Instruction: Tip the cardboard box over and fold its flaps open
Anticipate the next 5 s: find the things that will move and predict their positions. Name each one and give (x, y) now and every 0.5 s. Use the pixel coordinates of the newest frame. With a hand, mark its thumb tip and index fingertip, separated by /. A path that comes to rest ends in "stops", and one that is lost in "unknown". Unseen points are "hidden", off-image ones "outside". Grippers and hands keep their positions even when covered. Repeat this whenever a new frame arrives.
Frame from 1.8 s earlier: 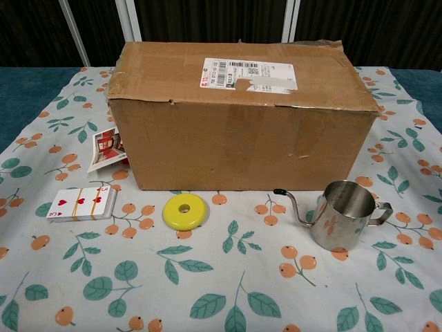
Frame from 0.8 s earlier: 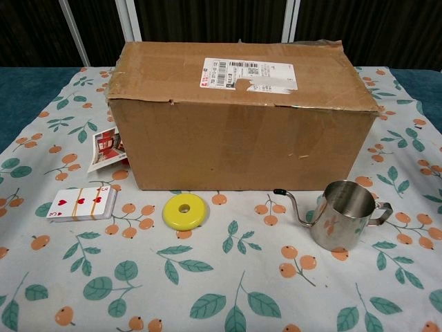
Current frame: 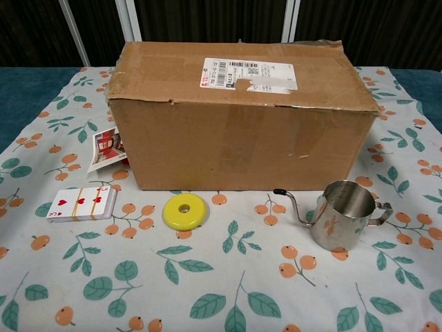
cardboard box: (243, 114) (243, 114) (243, 114) (243, 114) (243, 108) (243, 98) (243, 93) (244, 91) (247, 89) (246, 102) (237, 147)
right robot hand: outside outside (319, 26)/(297, 29) (320, 48)/(307, 46) (314, 44)/(300, 35) outside outside outside outside outside (349, 26)/(361, 47)

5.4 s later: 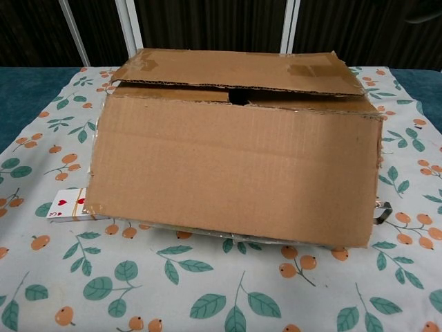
cardboard box: (238, 147) (238, 147) (238, 147) (238, 147) (237, 147) (236, 145) (235, 142) (235, 141) (235, 134) (236, 120) (232, 102)
left robot hand: outside outside (36, 68)/(52, 3) (90, 75)/(112, 2) (147, 84)/(175, 5) (150, 89)/(181, 15) (152, 87)/(183, 21) (159, 80)/(190, 19) (170, 51)/(199, 12) (182, 7)/(204, 0) outside

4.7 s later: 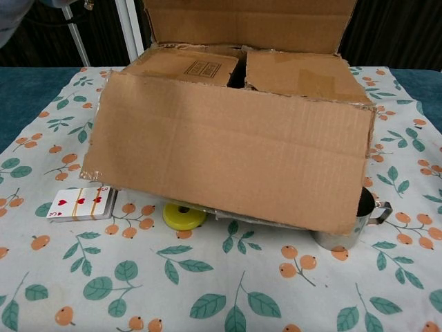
cardboard box: (236, 114) (230, 94) (229, 100) (229, 100) (229, 100) (229, 100) (223, 112) stops
left robot hand: outside outside outside outside outside outside outside outside outside (177, 17)/(198, 33) (204, 32)/(216, 51)

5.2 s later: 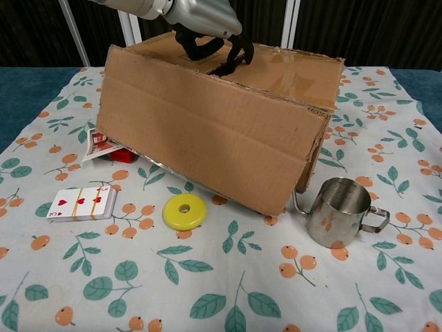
cardboard box: (222, 114) (220, 114) (214, 113) (213, 111) (210, 108) (208, 108) (206, 108) (213, 113) stops
left robot hand: (222, 42)/(229, 64) (230, 58)/(232, 76) (228, 38)/(230, 60) (222, 10)/(228, 31) outside outside outside outside outside outside outside

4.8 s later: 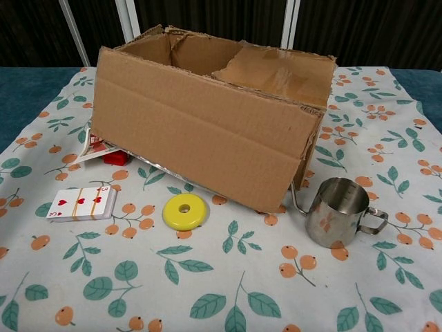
cardboard box: (213, 113) (213, 113) (213, 113) (214, 113) (216, 109) (217, 109) (217, 109) (218, 107) (220, 111) (222, 114) (224, 114)
right robot hand: outside (222, 28)/(204, 44) (222, 49)/(210, 60) (226, 52)/(216, 60) (243, 14)/(230, 22) outside outside outside outside outside outside

